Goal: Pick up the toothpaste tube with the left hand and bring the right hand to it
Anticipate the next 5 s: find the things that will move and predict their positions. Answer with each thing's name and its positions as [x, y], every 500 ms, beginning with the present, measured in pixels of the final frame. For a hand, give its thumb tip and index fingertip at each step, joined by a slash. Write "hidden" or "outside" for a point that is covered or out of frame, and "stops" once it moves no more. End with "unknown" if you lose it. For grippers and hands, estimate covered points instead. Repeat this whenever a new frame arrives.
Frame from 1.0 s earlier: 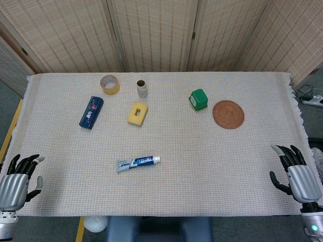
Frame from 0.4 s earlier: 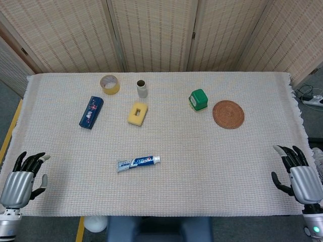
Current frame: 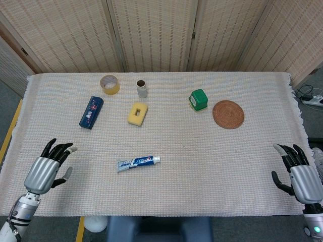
blue and white toothpaste tube: [138, 162] [138, 162] [138, 162] [138, 161] [138, 160] [138, 160] [137, 161] [138, 160] [142, 160] [145, 161] [146, 161]
left robot hand: [71, 168]/[77, 149] [112, 171]/[121, 150] [129, 174]/[139, 153] [130, 167]/[139, 147] [135, 168]/[143, 150] [136, 166]/[142, 153] [136, 165]/[140, 155] [138, 164]/[139, 155] [141, 164]/[144, 154] [145, 165]/[148, 155] [146, 165]/[149, 155]
right robot hand: [273, 171]/[274, 144] [274, 172]/[274, 145] [275, 172]/[275, 146] [275, 173]/[276, 146] [276, 173]/[276, 146] [276, 173]/[276, 147] [274, 173]/[275, 146] [262, 171]/[260, 144] [227, 168]/[218, 143] [191, 166]/[177, 143] [178, 163]/[163, 141]

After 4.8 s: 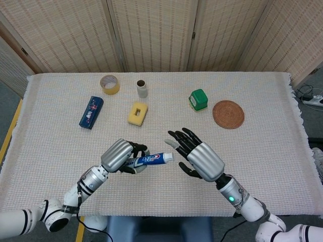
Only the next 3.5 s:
blue and white toothpaste tube: [146, 160] [146, 162] [145, 162] [145, 163] [145, 164] [141, 162] [138, 159] [139, 159]
left robot hand: [146, 165]/[149, 155] [146, 166]/[149, 156] [145, 167]/[148, 157] [145, 168]/[148, 158] [146, 170]/[148, 159] [141, 167]/[143, 157] [135, 163]/[139, 154] [134, 163]/[140, 154]
right robot hand: [180, 163]/[165, 141] [174, 163]/[159, 141] [173, 162]/[157, 139] [173, 160]/[158, 137] [170, 160]/[153, 138] [182, 158]/[167, 136] [205, 157]/[195, 132] [221, 156]/[213, 131]

